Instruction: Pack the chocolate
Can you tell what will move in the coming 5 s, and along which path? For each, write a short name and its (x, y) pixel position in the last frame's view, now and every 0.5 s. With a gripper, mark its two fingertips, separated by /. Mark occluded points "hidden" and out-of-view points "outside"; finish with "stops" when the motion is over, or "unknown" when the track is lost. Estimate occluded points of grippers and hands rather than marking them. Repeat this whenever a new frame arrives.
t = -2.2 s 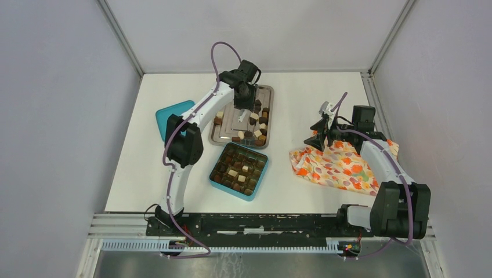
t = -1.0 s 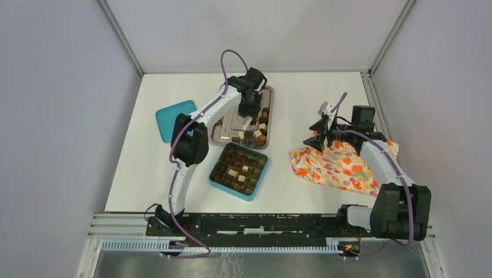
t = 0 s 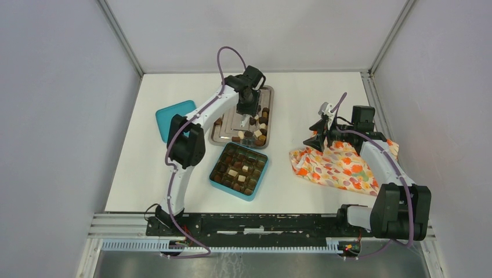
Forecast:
metal tongs with white handle: (250, 111) (245, 114) (237, 131) (236, 159) (236, 172) (237, 174) (237, 174) (237, 174) (237, 168) (238, 152) (239, 139)
small dark chocolate: hidden (254, 99) (254, 113) (261, 143) (263, 158) stops
robot's left gripper: (247, 115)/(254, 116) (242, 116)/(250, 117) (234, 136)/(242, 138) (234, 168)/(240, 172) (233, 175)/(240, 179) (234, 176)/(240, 180) (233, 176)/(240, 180) (232, 176)/(240, 180) (234, 173)/(241, 177) (234, 147)/(241, 149) (233, 135)/(241, 137)

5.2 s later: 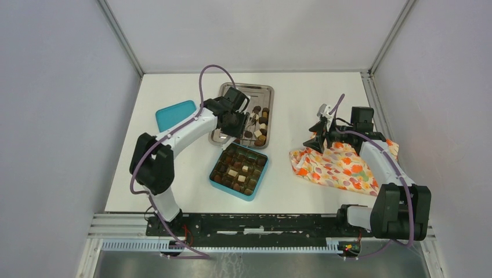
metal tongs with white handle: (239, 133) (240, 132) (241, 132) (240, 133) (240, 132) (237, 128) (232, 140) (232, 160) (232, 170) (233, 172) (233, 174)
brown chocolate: (253, 121) (253, 121) (253, 121) (253, 121) (252, 120) (253, 116) (255, 125) (257, 146) (257, 157) (257, 159) (257, 161)
robot's left gripper: (234, 135)/(241, 137) (236, 132)/(244, 134) (235, 134)/(243, 136) (235, 134)/(242, 136) (235, 134)/(241, 136) (234, 130)/(241, 132) (230, 146)/(237, 148) (229, 167)/(235, 170) (230, 175)/(236, 178) (229, 178)/(236, 181) (229, 179)/(236, 183)

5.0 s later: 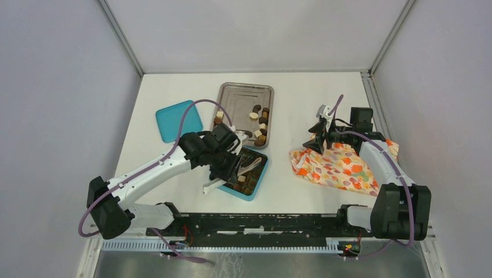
metal tongs with white handle: (233, 174) (233, 174) (234, 164) (236, 143) (239, 127) stops
robot's left gripper: (229, 179)/(236, 183) (229, 179)/(236, 183) (232, 169)/(238, 172) (233, 138)/(240, 140) (234, 131)/(241, 134) stops

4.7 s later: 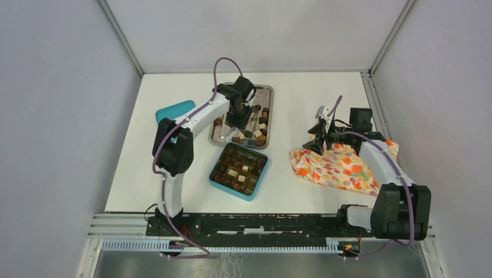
metal tongs with white handle: (241, 127) (238, 124) (228, 130) (223, 152) (222, 168) (224, 177) (225, 186) (226, 187) (226, 187) (226, 183) (230, 170)
oval white chocolate: (252, 115) (251, 112) (245, 114) (247, 138) (249, 154) (251, 166) (252, 177) stops
robot's left gripper: (236, 129)/(243, 132) (232, 128)/(240, 131) (228, 134)/(236, 137) (221, 156)/(228, 159) (220, 181)/(226, 185) (221, 188)/(228, 192) (221, 190)/(228, 194) (221, 190)/(228, 194) (220, 191)/(228, 195) (221, 190)/(228, 194) (227, 175)/(233, 178)

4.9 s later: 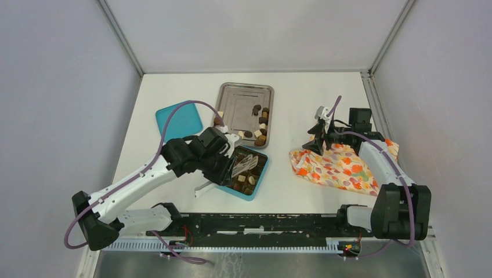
metal tongs with white handle: (227, 175) (239, 146) (244, 124) (245, 120) (246, 121) (246, 120) (240, 124) (232, 130) (223, 154) (214, 179) (217, 189)
small dark chocolate: (255, 112) (255, 112) (255, 112) (255, 112) hidden hidden hidden (249, 115) (246, 139) (243, 165) (247, 177)
robot's left gripper: (225, 180)/(231, 183) (238, 139)/(245, 141) (240, 124)/(246, 126) (238, 126)/(246, 129) (241, 124)/(248, 127) (241, 123)/(247, 126) (239, 122)/(245, 125) (233, 133)/(239, 135) (222, 160)/(228, 163) (213, 185)/(219, 187) (215, 194)/(221, 197)

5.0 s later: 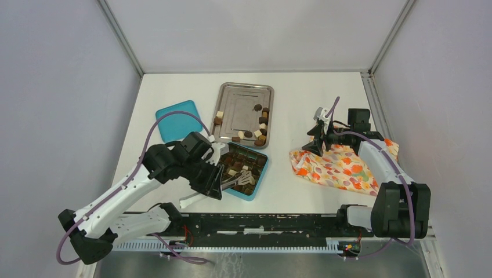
metal tongs with white handle: (218, 190) (220, 192) (221, 193) (222, 193) (222, 193) (224, 189) (251, 152) (273, 122) (290, 129) (301, 135) (306, 138)
robot's left gripper: (215, 194)/(221, 197) (216, 197)/(222, 200) (218, 198)/(224, 201) (218, 197)/(224, 200) (217, 198)/(224, 202) (221, 194)/(227, 197) (250, 156)/(256, 159) (273, 124)/(278, 125) (289, 133)/(294, 134) (300, 138)/(305, 141) (303, 141)/(308, 144)
robot's right gripper: (302, 147)/(307, 134) (302, 147)/(307, 134) (302, 147)/(307, 134) (302, 147)/(307, 134) (302, 147)/(307, 134) (302, 147)/(307, 134) (302, 146)/(307, 132) (303, 136)/(312, 125) (305, 122)/(313, 122) (298, 126)/(307, 128) (301, 126)/(304, 127)

